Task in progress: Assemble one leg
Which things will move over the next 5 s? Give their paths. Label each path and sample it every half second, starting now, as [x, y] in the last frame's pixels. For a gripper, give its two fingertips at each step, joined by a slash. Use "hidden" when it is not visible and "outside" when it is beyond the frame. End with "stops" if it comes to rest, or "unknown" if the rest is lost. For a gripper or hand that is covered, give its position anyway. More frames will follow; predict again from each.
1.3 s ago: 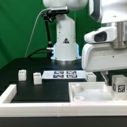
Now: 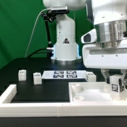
white table leg with markers: [118, 87] [118, 88] [119, 88] [119, 88] [119, 88] [118, 88] [118, 88] [116, 88] [111, 87] [105, 87] [105, 87]
white square tabletop: [98, 94] [98, 94] [98, 94] [98, 94] [98, 94] [97, 94] [97, 94] [96, 93] [93, 93] [88, 92] [88, 92]
gripper: [111, 84]/[120, 85] [113, 83]/[119, 85] [111, 83]/[121, 86] [105, 83]/[125, 85] [103, 85]/outside [107, 85]/outside [113, 85]/[123, 84] [112, 85]/[123, 85] [106, 84]/[117, 85] [98, 83]/[107, 85] [94, 82]/[112, 87]

